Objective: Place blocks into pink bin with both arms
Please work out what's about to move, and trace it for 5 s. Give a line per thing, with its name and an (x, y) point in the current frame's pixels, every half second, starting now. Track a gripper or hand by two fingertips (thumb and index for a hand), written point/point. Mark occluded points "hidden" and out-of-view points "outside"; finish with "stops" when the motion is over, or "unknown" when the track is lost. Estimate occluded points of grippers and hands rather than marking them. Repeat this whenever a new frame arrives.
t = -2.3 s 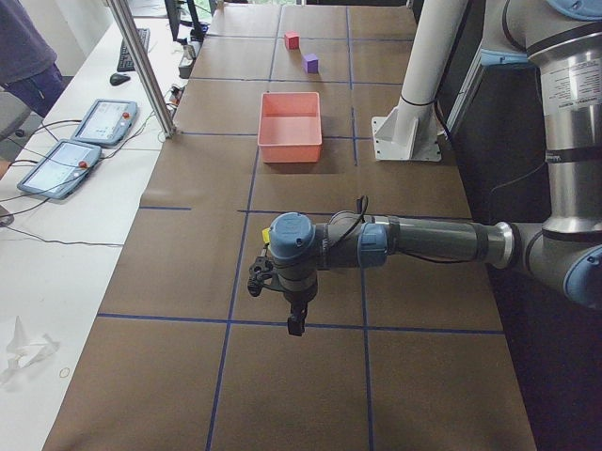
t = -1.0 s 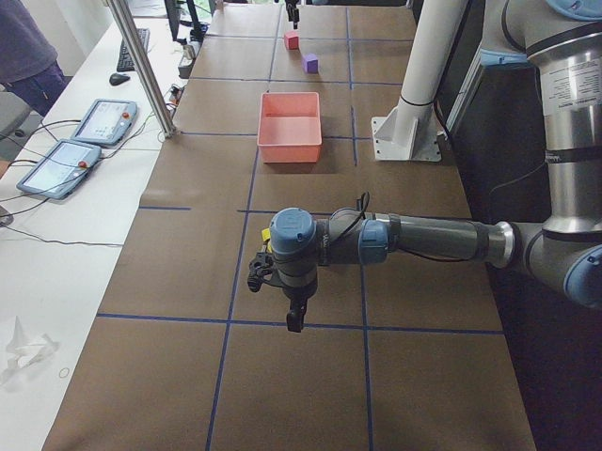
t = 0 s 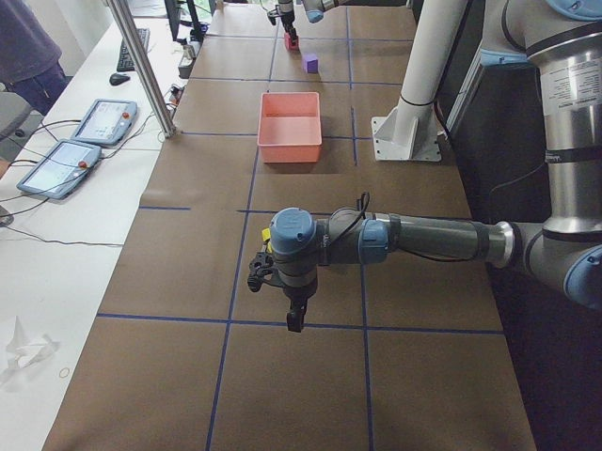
red block: (292, 40) (288, 36) (286, 44) (291, 74) (295, 104) (298, 124) stops
robot's left gripper: (299, 326)/(307, 293) (299, 326)/(307, 293) (299, 326)/(307, 293) (298, 325)/(306, 292) (294, 317)/(303, 285) (256, 288)/(272, 260) (258, 261)/(269, 234) (276, 246)/(274, 221) (280, 238)/(273, 216) (280, 241)/(273, 220) (285, 246)/(278, 226)
robot's right gripper: (295, 47)/(290, 38) (290, 45)/(286, 39) (282, 45)/(280, 39) (288, 80)/(290, 73) (298, 107)/(301, 98) (293, 105)/(298, 94) (281, 88)/(284, 77) (270, 61)/(270, 51) (269, 36)/(265, 27) (272, 31)/(267, 22) (274, 31)/(269, 22)

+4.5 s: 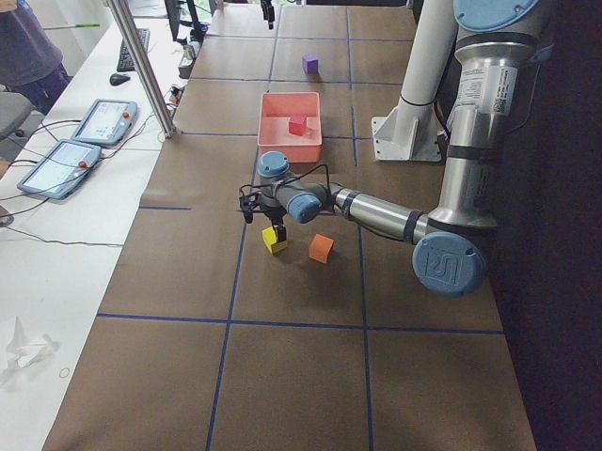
yellow block: (275, 240) (273, 236) (271, 233) (270, 216) (272, 169) (274, 123) (290, 137) (300, 146) stops
human hand on the left: outside outside outside (33, 87)/(33, 94) (27, 89)/(29, 95) (22, 91)/(24, 97) (15, 102)/(18, 109) (10, 110)/(13, 117) (8, 112)/(11, 118) (7, 114)/(10, 120) (4, 117)/(7, 122)
human hand on the right: outside outside outside (54, 23)/(58, 29) (53, 20)/(57, 28) (52, 18)/(56, 27) (46, 13)/(50, 23) (42, 10)/(47, 20) (42, 13)/(48, 23) (43, 15)/(50, 25) (42, 20)/(48, 28)
robot's left gripper: (280, 241)/(273, 220) (285, 246)/(278, 226) (286, 248)/(281, 230) (273, 223)/(271, 211) (262, 170)/(262, 158) (282, 134)/(282, 124) (293, 131)/(295, 114) (294, 131)/(297, 114) (295, 131)/(298, 113) (296, 132)/(298, 114) (295, 137)/(299, 120)
robot's right gripper: (272, 31)/(267, 22) (274, 31)/(269, 22) (276, 31)/(272, 22) (279, 30)/(274, 21) (288, 25)/(283, 17) (298, 24)/(293, 16) (299, 36)/(295, 29) (306, 53)/(301, 45) (313, 63)/(307, 55) (315, 70)/(311, 63) (312, 70)/(309, 64)

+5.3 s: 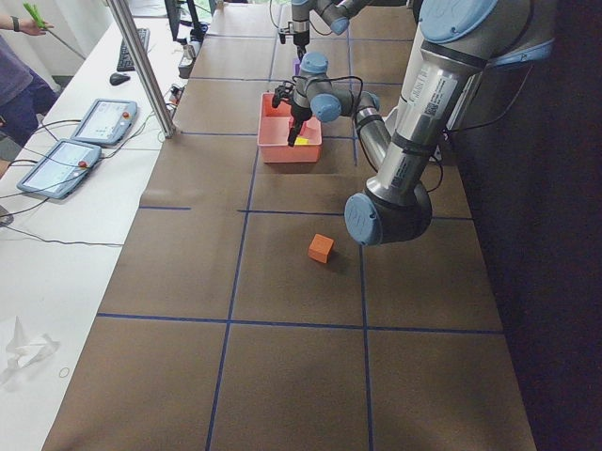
purple block: (301, 66) (290, 74) (284, 93) (279, 119) stops
orange block: (321, 248) (321, 248) (321, 248) (321, 248) (321, 248) (319, 244) (314, 234) (308, 223) (304, 206) (301, 177) (298, 148)
human hand on the right: (40, 23)/(46, 31) (43, 25)/(51, 34) (43, 31)/(50, 41) (40, 39)/(46, 51) (44, 40)/(49, 50) (46, 40)/(52, 49) (45, 39)/(53, 48) (45, 38)/(54, 48) stops
robot's left gripper: (291, 147)/(298, 131) (281, 176)/(293, 160) (283, 210)/(300, 192) (295, 250)/(308, 229) (309, 252)/(320, 230) (318, 254)/(329, 233) (321, 257)/(328, 242) (317, 246)/(324, 233) (297, 206)/(303, 194) (286, 145)/(290, 134) (287, 116)/(289, 106)
robot's right gripper: (304, 74)/(302, 68) (292, 81)/(293, 74) (291, 100)/(295, 92) (292, 104)/(297, 93) (292, 105)/(297, 93) (292, 104)/(298, 93) (293, 104)/(297, 93) (289, 99)/(294, 89) (287, 87)/(290, 76) (283, 72)/(283, 62) (284, 58)/(281, 48)

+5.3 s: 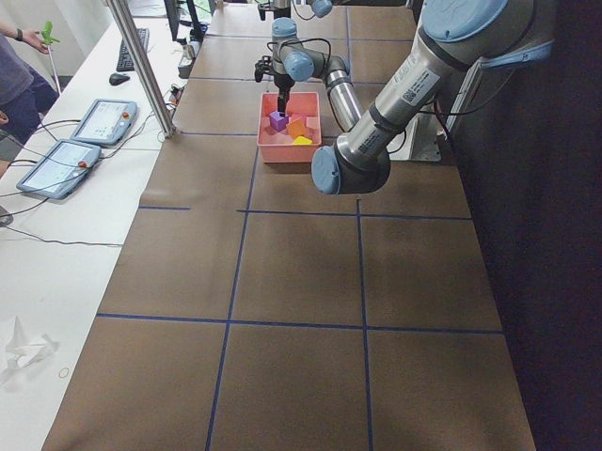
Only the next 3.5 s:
robot's left gripper: (284, 118)/(288, 102) (274, 141)/(282, 125) (247, 184)/(262, 166) (240, 258)/(256, 233) (268, 314)/(280, 282) (288, 331)/(297, 298) stops
robot's right gripper: (286, 52)/(282, 43) (289, 36)/(284, 27) (300, 15)/(293, 7) (313, 2)/outside stops

